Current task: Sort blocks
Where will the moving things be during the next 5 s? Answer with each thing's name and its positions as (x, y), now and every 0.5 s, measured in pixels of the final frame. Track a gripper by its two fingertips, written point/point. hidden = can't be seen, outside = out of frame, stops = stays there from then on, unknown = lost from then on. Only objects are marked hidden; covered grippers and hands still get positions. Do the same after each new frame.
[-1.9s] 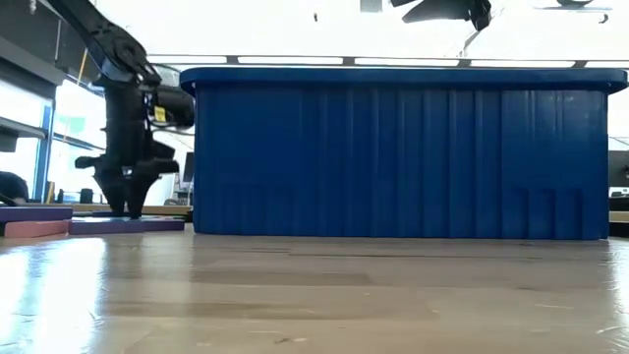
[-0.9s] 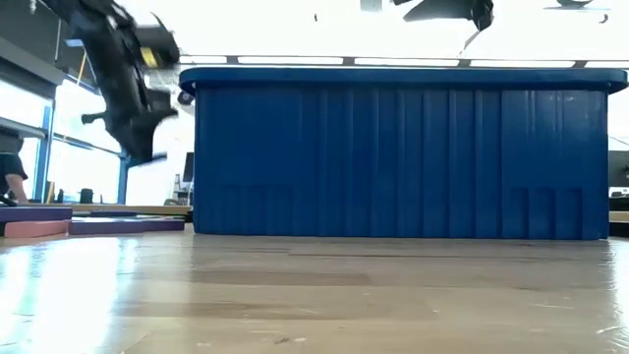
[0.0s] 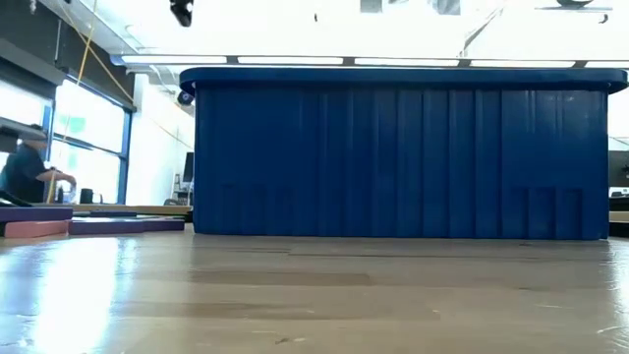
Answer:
blue block: hidden (280, 1) hidden hidden hidden (332, 3) hidden hidden hidden hidden hidden
left gripper: outside (275, 0)/(277, 0) (285, 0)/(287, 0) (285, 0)/(288, 0) (293, 0)/(296, 0) (295, 0)/(298, 2) (281, 14)/(280, 27) (269, 25)/(266, 46) (270, 21)/(267, 42) (271, 20)/(267, 42) (239, 31)/(239, 50)
right gripper: outside outside (313, 0)/(316, 0) (298, 0)/(302, 0) (293, 0)/(296, 0) (335, 0)/(339, 0) (392, 99)/(397, 101) (440, 184)/(446, 186) (453, 210)/(461, 212) (448, 199)/(466, 201) (434, 130)/(449, 133)

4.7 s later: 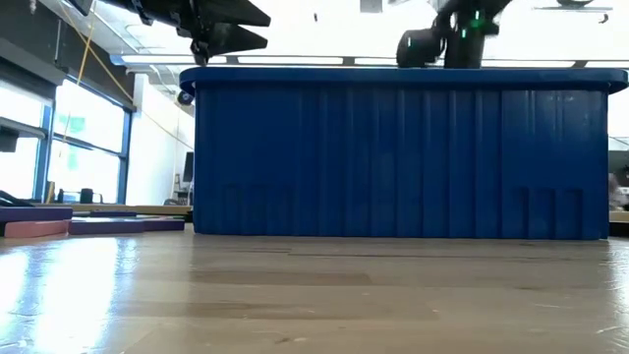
blue block: (79, 214) (79, 214) (79, 214) (79, 214) (79, 214) (78, 214) (79, 212) (126, 146) (185, 44) hidden hidden
left gripper: (270, 20)/(267, 43) (211, 42)/(213, 56) (151, 64)/(159, 70) (108, 103)/(120, 104) (84, 162)/(97, 163) (61, 216)/(76, 218) (70, 214)/(79, 216) (136, 144)/(144, 147) (189, 35)/(196, 37) outside outside
right gripper: (444, 165)/(462, 167) (425, 100)/(438, 104) (405, 35)/(414, 41) (395, 0)/(402, 7) (396, 0)/(403, 8) (397, 0)/(404, 9) (397, 0)/(404, 11) (381, 4)/(389, 21) (354, 0)/(353, 13) outside outside

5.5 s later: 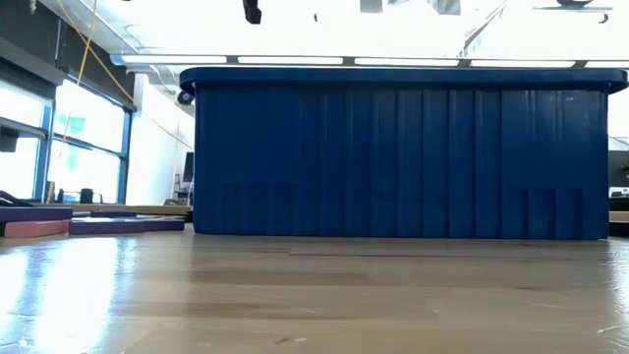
left gripper: outside outside (272, 7)/(265, 26) (273, 11)/(265, 29) (272, 13)/(265, 31) (270, 20)/(262, 37) (266, 23)/(259, 38) (247, 46)/(243, 61) (215, 35)/(213, 47) (179, 15)/(179, 24) (147, 12)/(150, 21)
right gripper: outside outside outside outside (447, 98)/(454, 100) (449, 165)/(456, 167) (452, 209)/(459, 211) (449, 200)/(464, 202) (432, 148)/(443, 155) (411, 86)/(415, 98) (393, 44)/(393, 59)

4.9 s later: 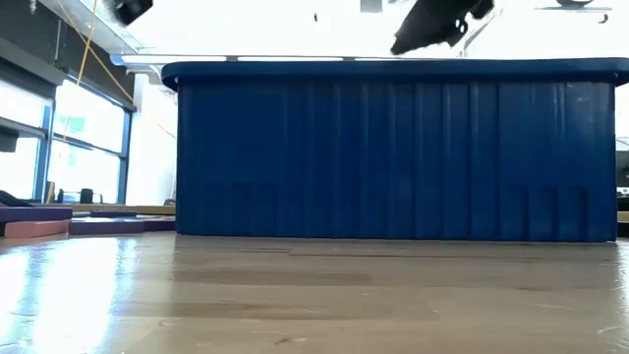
left gripper: (150, 0)/(152, 5) (133, 74)/(139, 90) (108, 190)/(116, 187) (97, 217)/(107, 217) outside outside outside (311, 136)/(316, 139) (298, 178)/(304, 180) (287, 209)/(294, 211) (281, 216)/(295, 218)
right gripper: (395, 35)/(392, 52) (384, 54)/(391, 64) (371, 0)/(376, 3) outside outside outside outside outside outside outside outside

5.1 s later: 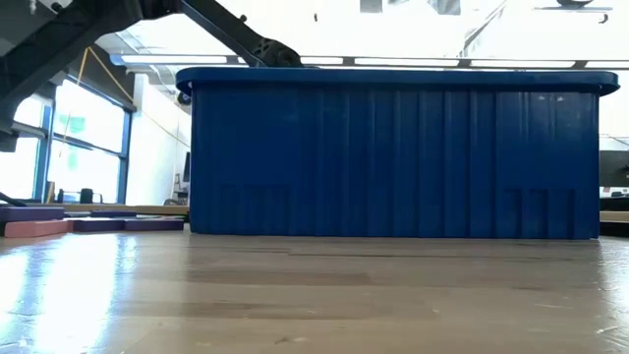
purple block: (153, 224) (153, 224) (153, 224) (153, 224) (153, 224) (153, 224) (153, 224) (153, 224) (153, 224) (147, 194) (178, 96)
left gripper: (280, 216)/(296, 218) (295, 179)/(309, 181) (263, 16)/(274, 2) (190, 73)/(199, 66) (117, 131)/(124, 130) (133, 198)/(140, 194) (144, 214)/(151, 211) (146, 224)/(154, 222) (143, 231)/(151, 228) (136, 198)/(144, 196) (167, 100)/(174, 96)

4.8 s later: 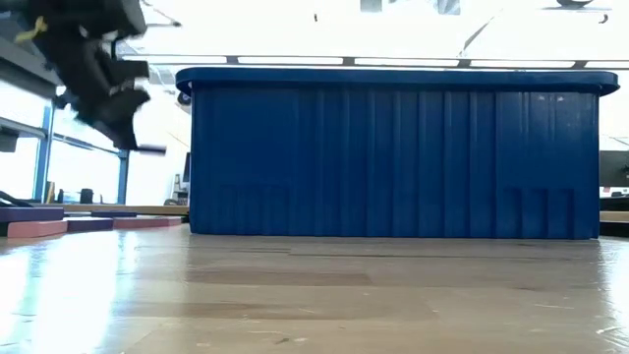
purple block: (141, 148) (234, 18) hidden hidden hidden hidden hidden hidden hidden hidden hidden
left gripper: (129, 149)/(137, 148) (225, 25)/(231, 19) (253, 105)/(259, 103) (281, 185)/(287, 187) (284, 199)/(296, 201) (285, 129)/(297, 120) outside outside (0, 187)/(18, 189) (18, 201)/(44, 204) (30, 207)/(60, 211)

